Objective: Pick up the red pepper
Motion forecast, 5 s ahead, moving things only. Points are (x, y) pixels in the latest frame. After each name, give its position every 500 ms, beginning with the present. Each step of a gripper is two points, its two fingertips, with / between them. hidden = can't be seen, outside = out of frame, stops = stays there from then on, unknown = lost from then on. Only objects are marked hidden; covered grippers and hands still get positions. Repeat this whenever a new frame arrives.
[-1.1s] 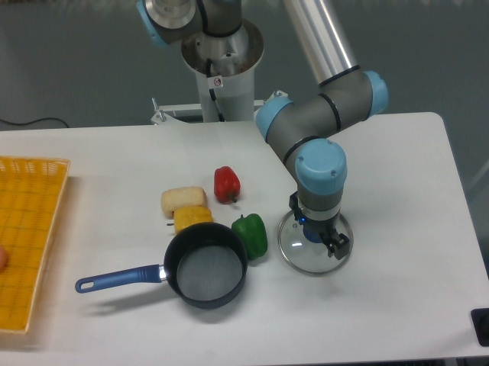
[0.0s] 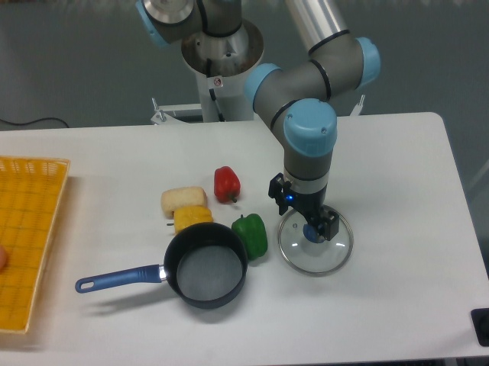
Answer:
gripper: (318, 239)/(285, 213) (299, 226)/(265, 204) (272, 209)/(236, 194) (245, 196)/(210, 184) (242, 193)/(208, 178) (240, 189)/(207, 174) (242, 189)/(210, 174) (241, 191)/(209, 177) (237, 191)/(213, 180) (236, 191)/(216, 182) (238, 195)/(221, 186)

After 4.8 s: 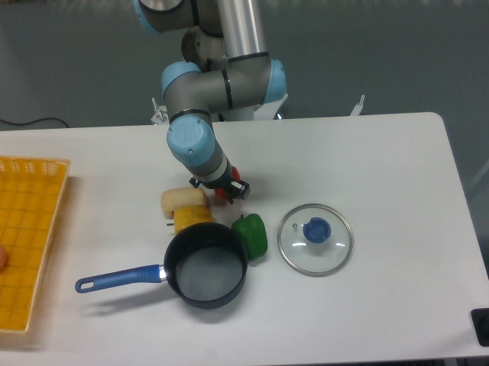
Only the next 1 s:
red bell pepper: (228, 182) (233, 182) (231, 194)
gripper: (236, 194)/(219, 186) (242, 195)/(224, 185) (242, 205)/(224, 194)

